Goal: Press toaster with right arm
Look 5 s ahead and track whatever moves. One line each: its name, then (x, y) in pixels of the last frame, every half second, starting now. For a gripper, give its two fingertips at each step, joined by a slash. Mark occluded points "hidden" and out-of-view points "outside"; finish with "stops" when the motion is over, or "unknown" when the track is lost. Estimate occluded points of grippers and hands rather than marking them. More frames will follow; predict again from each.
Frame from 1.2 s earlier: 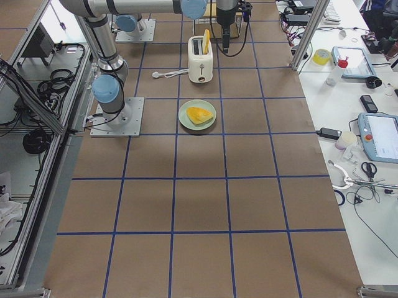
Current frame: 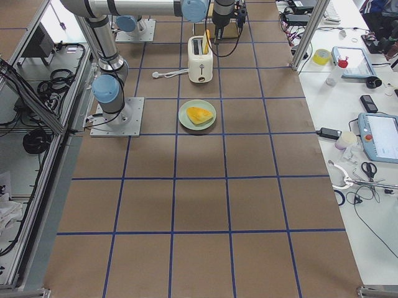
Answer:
black robot gripper: (216, 44)/(216, 43) (211, 55)/(211, 54) (207, 61)/(207, 60) (204, 63)/(204, 62) (202, 66)/(202, 64) (202, 68)/(202, 67) (202, 71)/(202, 70) (202, 74)/(202, 73) (204, 74)/(204, 73) (206, 74)/(206, 73) (209, 64)/(209, 63)

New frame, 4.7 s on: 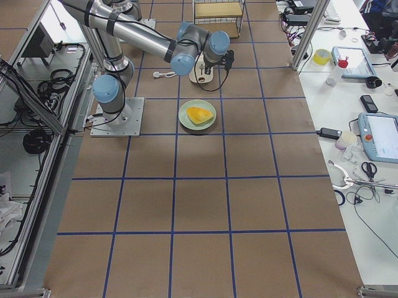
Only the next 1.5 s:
black robot gripper: (207, 74)/(207, 73) (210, 59)/(210, 58) (217, 51)/(217, 50) (223, 51)/(223, 49)

